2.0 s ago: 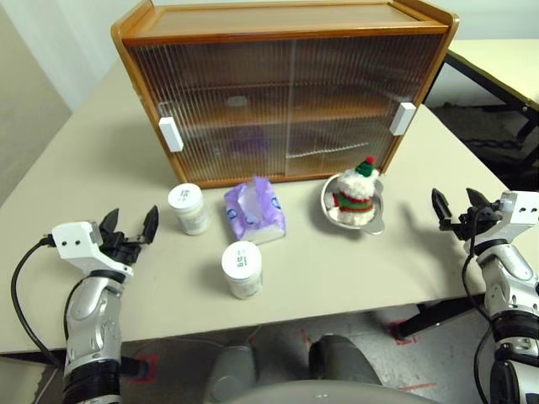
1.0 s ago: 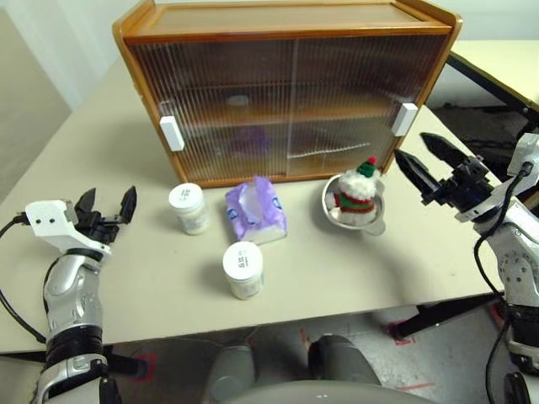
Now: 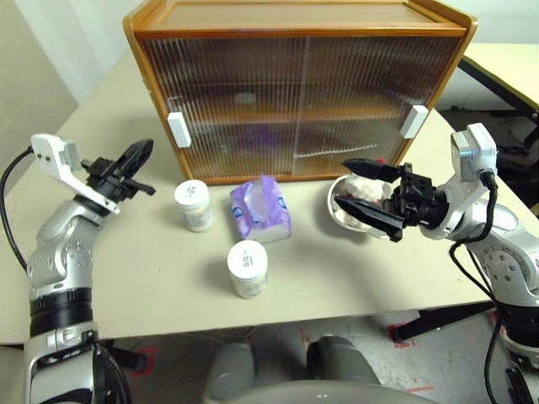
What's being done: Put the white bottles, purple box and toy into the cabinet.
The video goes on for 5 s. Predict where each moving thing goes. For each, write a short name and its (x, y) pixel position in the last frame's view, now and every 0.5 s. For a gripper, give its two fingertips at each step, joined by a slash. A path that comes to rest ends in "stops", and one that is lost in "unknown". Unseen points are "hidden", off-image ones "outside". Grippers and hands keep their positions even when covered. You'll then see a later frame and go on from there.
ribbed glass sliding door: (232, 108) (230, 108) (228, 108) (226, 108) (224, 108) (225, 108) (251, 106) (274, 105) (304, 102) (320, 101) (323, 100)
white bottle: (195, 206) (193, 207) (191, 207) (190, 208) (189, 209) (189, 209) (188, 209) (189, 208) (183, 211) (181, 212) (179, 214)
white bottle: (248, 269) (246, 270) (245, 270) (244, 270) (243, 271) (243, 271) (243, 270) (244, 269) (240, 270) (238, 271) (236, 273)
purple tissue pack: (260, 210) (259, 211) (258, 212) (256, 212) (255, 212) (255, 212) (254, 212) (256, 211) (250, 212) (248, 212) (246, 213)
left gripper: (149, 139)/(152, 141) (168, 126)/(171, 128) (161, 130)/(165, 132) (155, 134)/(158, 136) (153, 133)/(157, 135) (162, 130)/(165, 133) (184, 124)/(188, 126) (207, 124)/(210, 128) (236, 127)/(239, 130) (252, 129)/(254, 132) (254, 125)/(257, 128)
right gripper: (334, 198)/(342, 162) (333, 196)/(342, 161) (333, 194)/(343, 160) (333, 193)/(343, 159) (334, 190)/(345, 158) (336, 189)/(348, 157) (335, 189)/(348, 157) (337, 189)/(351, 158) (339, 190)/(354, 158) stops

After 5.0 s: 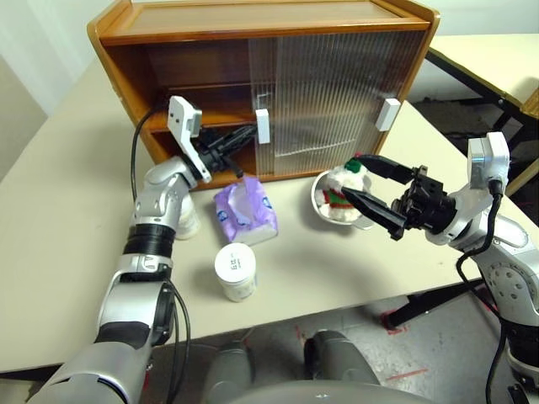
ribbed glass sliding door: (323, 100) (331, 100) (332, 101) (334, 101) (342, 102) (362, 104) (362, 104) (360, 104) (356, 103) stops
white bottle: (179, 214) (179, 214) (180, 213) (181, 212) (185, 210) (199, 204) (199, 204) (197, 205) (194, 206) stops
white bottle: (236, 273) (237, 273) (237, 272) (237, 272) (241, 270) (252, 267) (251, 267) (250, 268) stops
purple tissue pack: (246, 213) (246, 213) (247, 213) (247, 212) (252, 211) (264, 209) (264, 209) (263, 210) stops
left gripper: (254, 125)/(257, 128) (263, 125)/(265, 128) (253, 117)/(256, 120) (244, 110)/(246, 112) (216, 121)/(224, 130) (169, 166)/(190, 189) (175, 182)/(199, 205) (171, 185)/(197, 204) (177, 192)/(202, 211) (183, 198)/(207, 217) (185, 200)/(210, 214)
right gripper: (341, 189)/(356, 157) (341, 188)/(355, 156) (339, 186)/(353, 154) (336, 185)/(350, 153) (331, 185)/(343, 153) (324, 183)/(334, 151) stops

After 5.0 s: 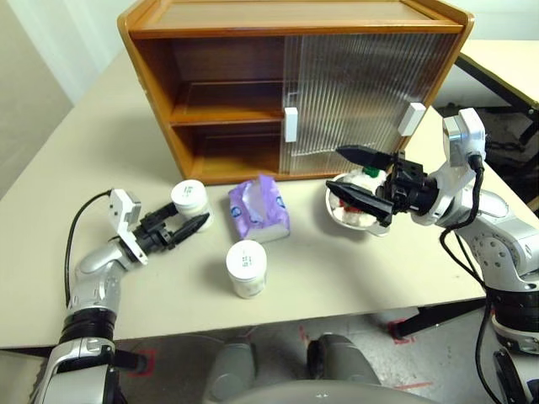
ribbed glass sliding door: (355, 103) (359, 104) (348, 102) (347, 101) (343, 100) (340, 99) (339, 99) (330, 98) (318, 98) stops
white bottle: (192, 205) (195, 187) (216, 151) (222, 151) (223, 149) stops
white bottle: (247, 268) (250, 268) (243, 269) (245, 268) (243, 267) (241, 268) (240, 268) (236, 270) (229, 272) stops
purple tissue pack: (259, 210) (262, 210) (255, 211) (256, 210) (253, 210) (252, 210) (251, 210) (246, 211) (238, 213) stops
left gripper: (185, 200)/(210, 214) (188, 183)/(212, 194) (208, 147)/(233, 155) (213, 149)/(239, 154) (214, 147)/(239, 151) (214, 144)/(239, 147) (212, 145)/(236, 149) (213, 144)/(237, 147) (213, 143)/(238, 146) (206, 142)/(240, 145) (202, 143)/(239, 147)
right gripper: (326, 182)/(335, 149) (323, 182)/(333, 150) (323, 183)/(334, 151) (322, 185)/(334, 153) (322, 186)/(335, 154) (324, 185)/(337, 153) (328, 183)/(342, 151) (337, 184)/(354, 152) (338, 185)/(354, 153) (338, 183)/(354, 150) (338, 181)/(353, 148)

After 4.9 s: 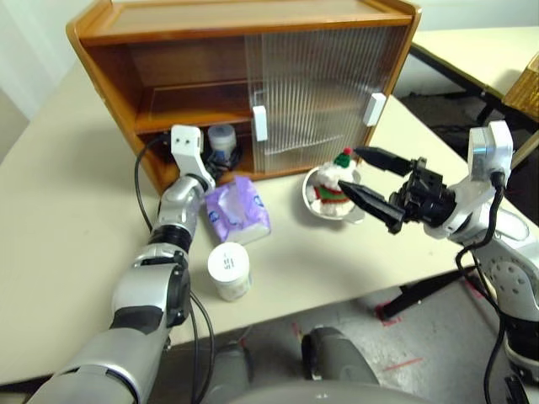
ribbed glass sliding door: (318, 98) (328, 98) (326, 98) (330, 98) (330, 98) (329, 98) (322, 98) (320, 98) (308, 98) (318, 98) (328, 98)
white bottle: (223, 147) (232, 146) (232, 146) (235, 145) (235, 145) (234, 145) (233, 145) (241, 144) (237, 144) (245, 143) (253, 142)
left gripper: (202, 142)/(241, 146) (200, 148)/(233, 151) (201, 159)/(221, 162) (206, 153)/(215, 155) (208, 148)/(212, 149) (207, 146)/(211, 147) (214, 143)/(218, 144) (222, 142)/(227, 143) (218, 142)/(222, 143) (202, 133)/(206, 134) (203, 145)/(213, 149)
right gripper: (338, 181)/(353, 149) (337, 179)/(352, 146) (335, 178)/(349, 146) (335, 178)/(350, 146) (335, 179)/(350, 147) (336, 181)/(351, 148) (337, 183)/(353, 150) (337, 182)/(353, 149) (338, 182)/(354, 150) (334, 178)/(349, 146) (328, 180)/(341, 148)

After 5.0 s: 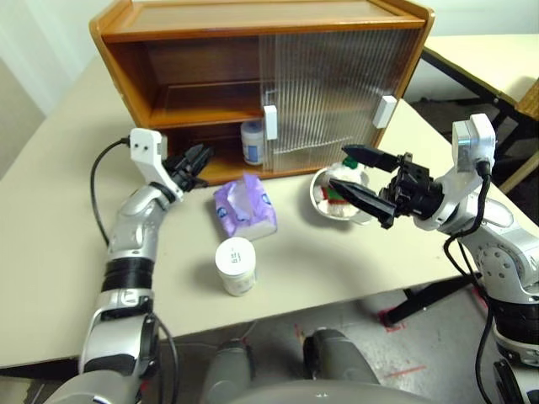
ribbed glass sliding door: (328, 98) (339, 98) stops
white bottle: (236, 266) (242, 265) (242, 265) (241, 265) (241, 265) (238, 254) (234, 237) (218, 182) (216, 159) (208, 152) (201, 150)
left gripper: (203, 145)/(213, 149) (199, 167)/(216, 195) (211, 221)/(209, 268) (234, 246)/(227, 295) (243, 245)/(239, 294) (240, 240)/(241, 282) (234, 231)/(241, 264) (219, 184)/(233, 206) (212, 162)/(234, 176) (202, 157)/(227, 162) (195, 153)/(220, 157)
right gripper: (328, 180)/(341, 148) (323, 179)/(334, 146) (320, 175)/(330, 141) (322, 174)/(333, 141) (322, 174)/(334, 140) (325, 172)/(337, 139) (327, 171)/(340, 139) (320, 174)/(332, 140) (316, 171)/(329, 137) (318, 175)/(331, 142) (320, 176)/(333, 144)

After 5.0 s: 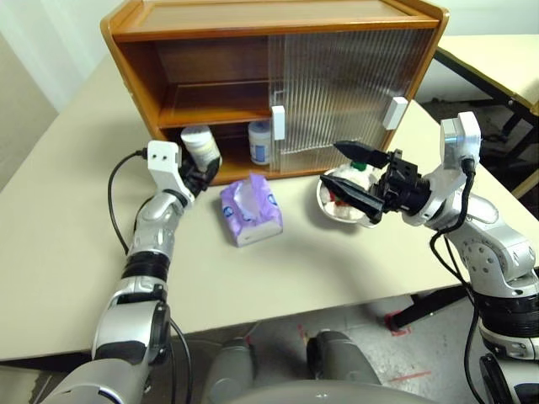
white bottle: (201, 150) (211, 146) (211, 147) (213, 147) stops
purple tissue pack: (251, 211) (251, 211) (248, 212) (247, 212) (247, 212) (248, 211) (247, 212) (247, 212) (249, 211) (244, 193) (227, 127)
left gripper: (195, 153)/(220, 157) (205, 147)/(228, 151) (200, 146)/(229, 153) (198, 148)/(233, 158) (203, 154)/(236, 164) (207, 157)/(237, 170) (221, 171)/(242, 188) (223, 186)/(239, 209) (226, 192)/(238, 208) (226, 183)/(229, 185) (205, 123)/(207, 126)
right gripper: (320, 176)/(333, 144) (325, 174)/(339, 143) (326, 174)/(341, 143) (326, 174)/(341, 143) (324, 174)/(338, 142) (323, 174)/(336, 141) (322, 171)/(335, 139) (320, 170)/(335, 138) (319, 168)/(335, 135) (317, 167)/(332, 134) (312, 167)/(326, 135)

